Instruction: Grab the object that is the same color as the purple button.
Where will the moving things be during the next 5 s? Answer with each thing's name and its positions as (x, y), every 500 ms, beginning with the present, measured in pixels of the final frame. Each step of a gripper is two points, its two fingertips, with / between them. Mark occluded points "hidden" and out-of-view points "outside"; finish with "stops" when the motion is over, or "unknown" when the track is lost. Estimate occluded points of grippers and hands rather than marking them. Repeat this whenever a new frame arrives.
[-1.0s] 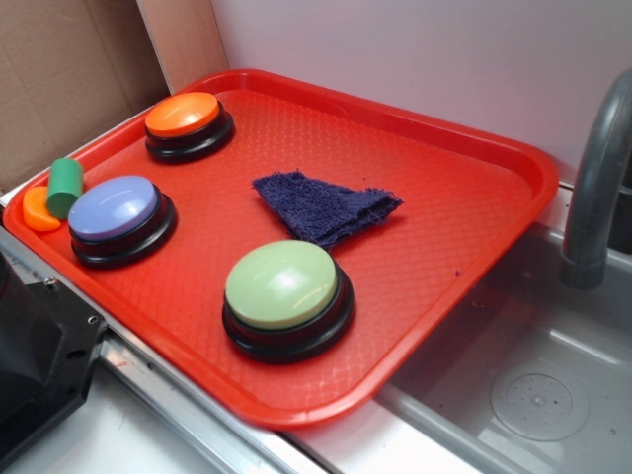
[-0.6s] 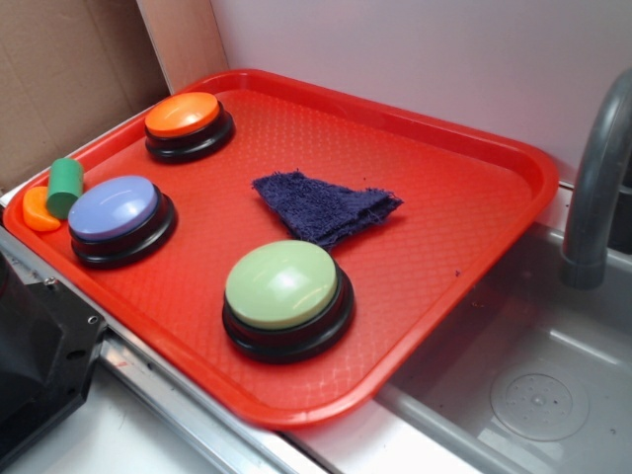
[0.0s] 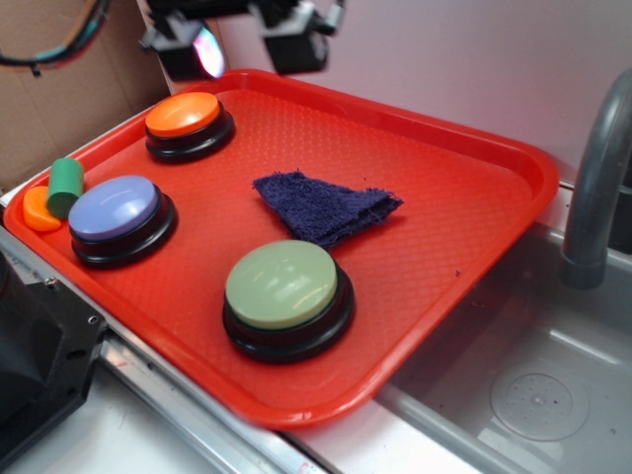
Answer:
dark purple cloth: (324, 207) (326, 209) (328, 211) (302, 210) (292, 212) (292, 212) (292, 212) (291, 215) (277, 217) (273, 220) (273, 220)
robot's right gripper: (223, 82)/(305, 70) (297, 188)/(370, 167) (309, 226)/(363, 219) (278, 192)/(314, 196) (244, 0)/(263, 4) (251, 9)/(261, 22) (258, 145)/(253, 186) (318, 195)/(305, 247) (298, 213)/(291, 245) (280, 202)/(278, 217) (253, 141)/(247, 165)

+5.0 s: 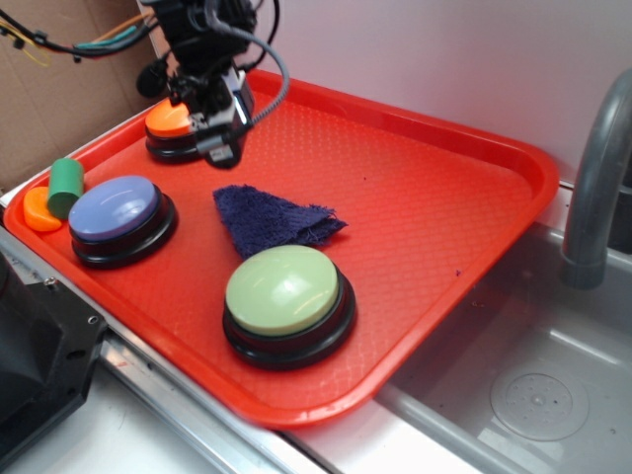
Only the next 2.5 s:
dark purple cloth: (273, 220) (273, 220) (281, 216) (298, 207) (294, 199) (255, 89)
robot's right gripper: (253, 141)/(247, 165) (255, 129)/(243, 174) (277, 186)/(234, 233) (312, 215)/(274, 251) (299, 215)/(276, 240) (247, 71)/(246, 92)

